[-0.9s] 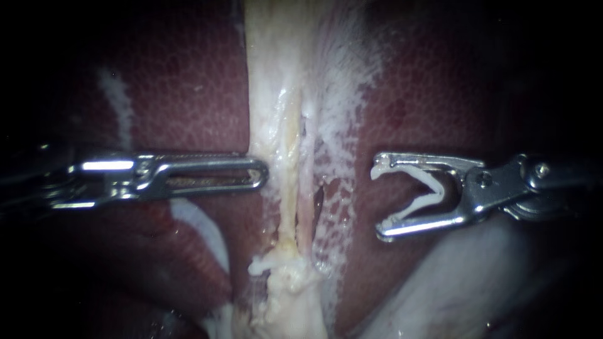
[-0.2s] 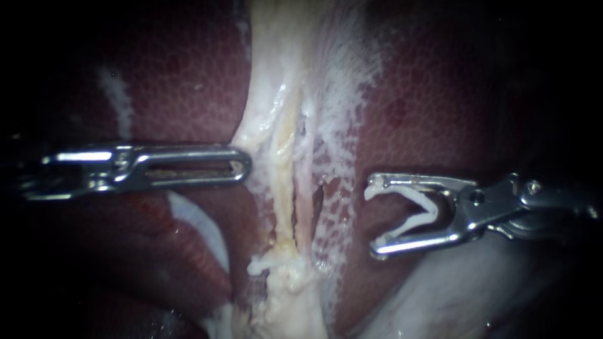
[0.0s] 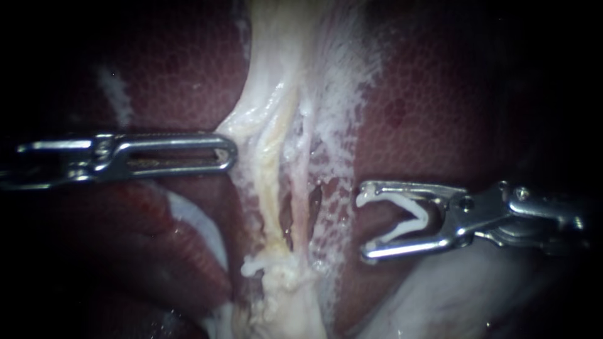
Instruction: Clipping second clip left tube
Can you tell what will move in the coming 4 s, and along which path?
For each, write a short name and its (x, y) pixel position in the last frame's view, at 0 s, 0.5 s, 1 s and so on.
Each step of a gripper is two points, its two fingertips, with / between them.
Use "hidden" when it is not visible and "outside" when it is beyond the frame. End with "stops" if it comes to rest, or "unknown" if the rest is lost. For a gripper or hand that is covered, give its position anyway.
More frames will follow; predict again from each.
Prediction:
white surgical clip: (394, 221) (346, 233) (309, 244) (283, 252) (266, 255) (255, 261) (252, 262) (254, 258) (256, 254)
yellowish duct tissue: (269, 177) (263, 177) stops
left gripper: (236, 151)/(233, 157) (230, 154)/(226, 160) (230, 159)/(226, 165) stops
right gripper: (360, 188)/(363, 254) (315, 206)/(311, 263) (279, 222)/(276, 274) (255, 233)/(250, 284) (237, 240)/(235, 288) (226, 245)/(226, 292) (221, 250)/(223, 293) (223, 250)/(225, 278) (225, 250)/(226, 266)

